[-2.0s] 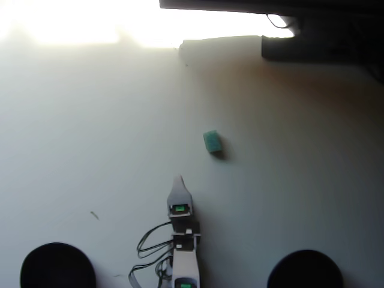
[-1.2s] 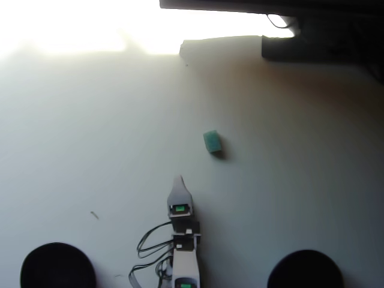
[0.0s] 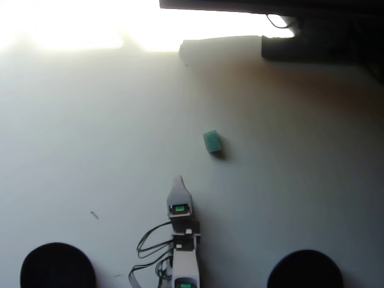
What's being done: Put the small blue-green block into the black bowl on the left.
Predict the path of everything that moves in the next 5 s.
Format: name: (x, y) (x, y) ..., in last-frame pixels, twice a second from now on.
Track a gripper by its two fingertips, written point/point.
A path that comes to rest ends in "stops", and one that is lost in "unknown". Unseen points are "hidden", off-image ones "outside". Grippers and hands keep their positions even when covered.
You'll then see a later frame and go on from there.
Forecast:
small blue-green block: (212, 142) (212, 142) (212, 142) (212, 142) (212, 142) (209, 143) (199, 140) (160, 160) (104, 199) hidden hidden
gripper: (180, 170)/(181, 189) (183, 175)/(183, 193) (190, 167)/(184, 188) (208, 142)/(196, 161) (220, 140)/(206, 157) (212, 141)/(200, 157) (204, 144)/(199, 150) (164, 159)/(162, 165) (111, 207)/(113, 214) (79, 257)/(85, 261) (81, 274)/(88, 277)

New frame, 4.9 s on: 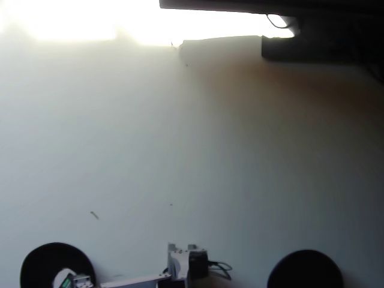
gripper: (78, 275)/(85, 277) (63, 269)/(88, 277) (103, 204)/(121, 222) (148, 169)/(156, 192) (185, 163)/(185, 186) (183, 162)/(183, 183) stops

